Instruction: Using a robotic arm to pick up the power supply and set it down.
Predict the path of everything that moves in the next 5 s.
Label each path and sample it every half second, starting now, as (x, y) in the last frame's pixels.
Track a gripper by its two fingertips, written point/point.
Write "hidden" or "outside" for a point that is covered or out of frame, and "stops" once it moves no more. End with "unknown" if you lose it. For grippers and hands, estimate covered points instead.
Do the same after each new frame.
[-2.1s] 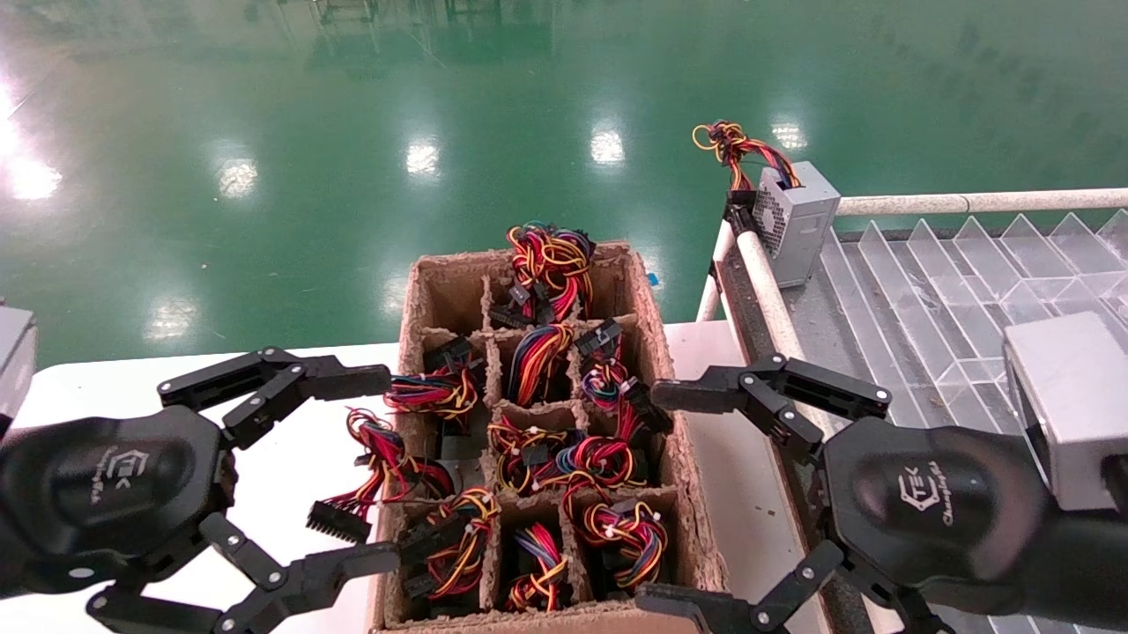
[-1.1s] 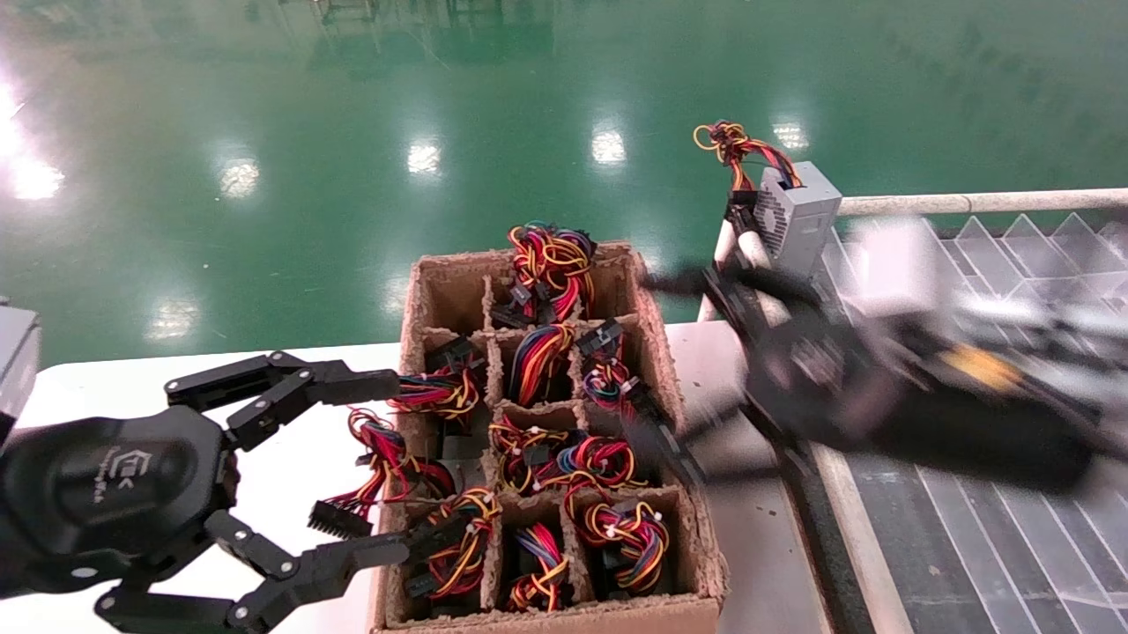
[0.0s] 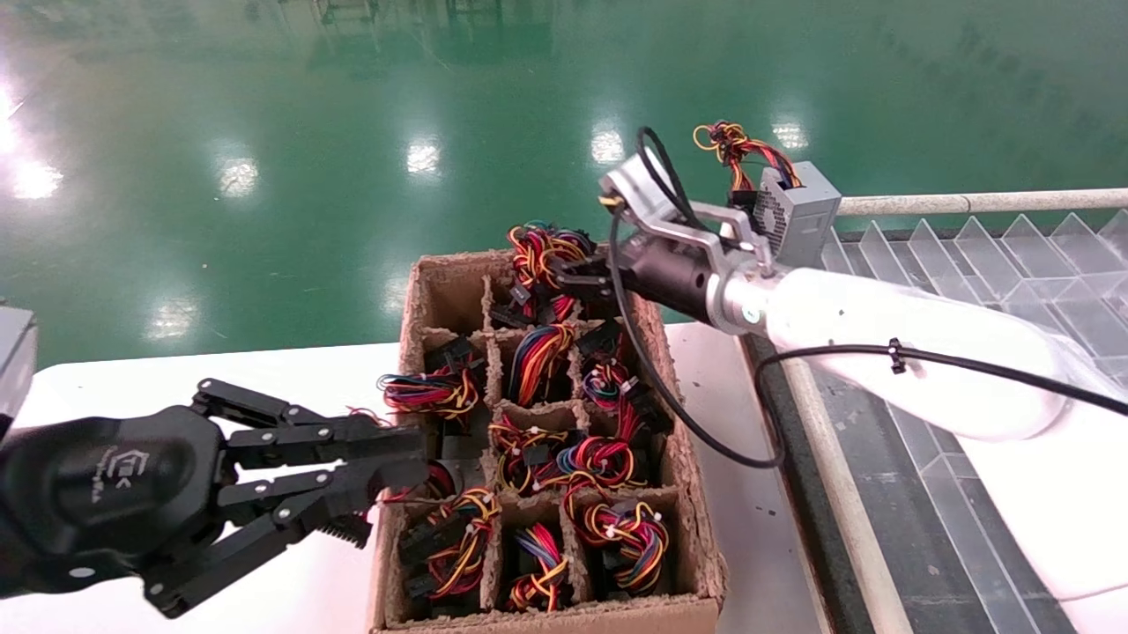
grey power supply with coloured cables: (589, 306) (589, 306) (589, 306) (592, 301) (610, 240) (700, 153) (832, 72) (957, 104) (919, 166) (928, 169) (916, 173)
robot's right gripper: (565, 257)/(618, 218) (568, 262)/(617, 227) (572, 265)/(605, 242) (586, 249)/(599, 239) (625, 127)/(634, 120) outside outside outside (1002, 32)/(1013, 25) (1010, 33)/(1020, 26) (1002, 41)/(1012, 34)

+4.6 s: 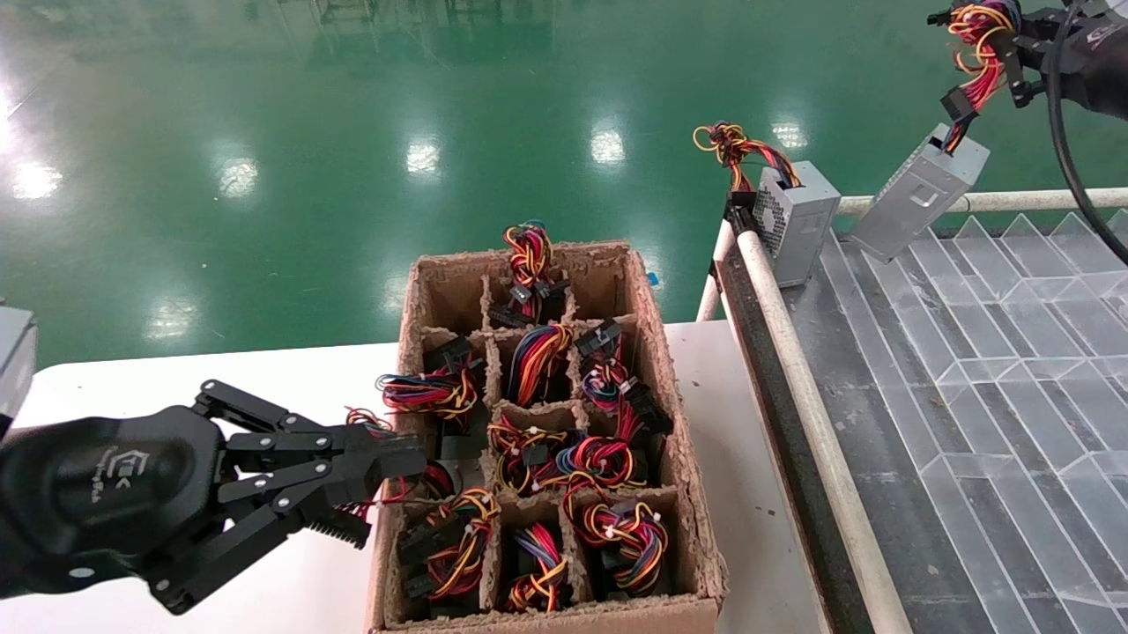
grey power supply with coloured cables: (932, 167) (912, 175) (891, 183) (871, 190) (860, 189) (859, 195) (856, 198) (851, 199) (846, 201) stops
robot's right gripper: (1012, 33)/(1023, 26) (1003, 42)/(1013, 35) (997, 48)/(1007, 41) (906, 66)/(914, 59) (894, 68)/(902, 62) (887, 78)/(895, 73) (865, 98)/(873, 93) (869, 87)/(890, 74) (857, 95)/(905, 65) (844, 93)/(914, 53) (843, 96)/(918, 55)

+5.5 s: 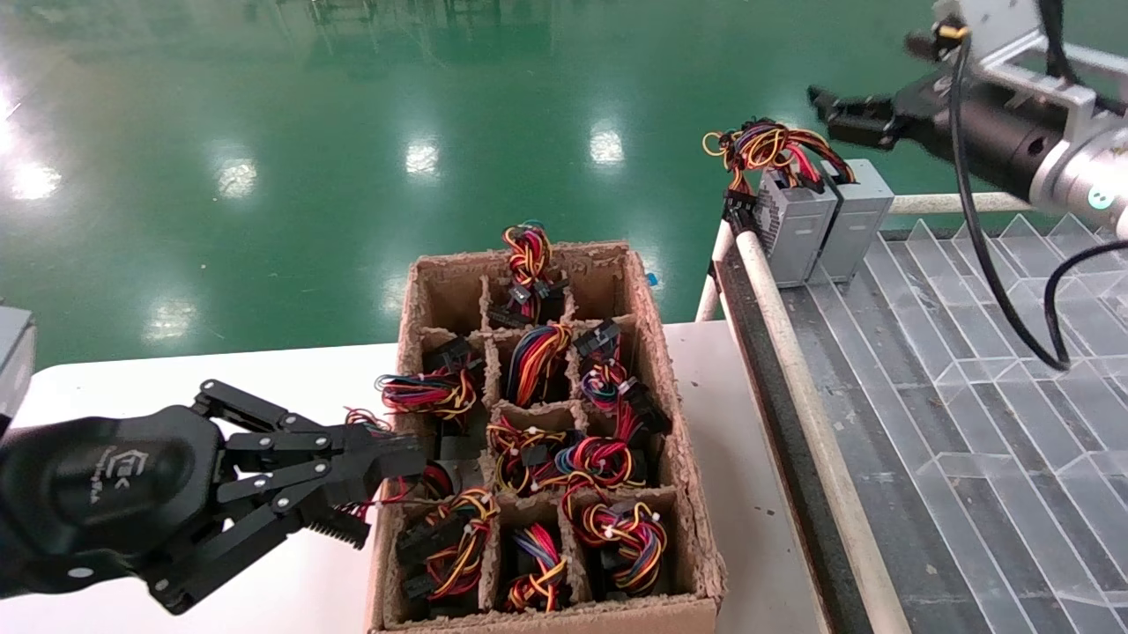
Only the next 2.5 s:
robot's left gripper: (425, 460)/(425, 452) (425, 460)/(425, 452) (425, 472)/(423, 441) (418, 507)/(413, 413) (401, 542)/(397, 389) (394, 554)/(390, 383)
robot's right gripper: (817, 106)/(889, 63) (753, 185)/(812, 140) (699, 275)/(746, 216) (666, 417)/(695, 318) (677, 605)/(680, 436) (676, 594)/(680, 429)

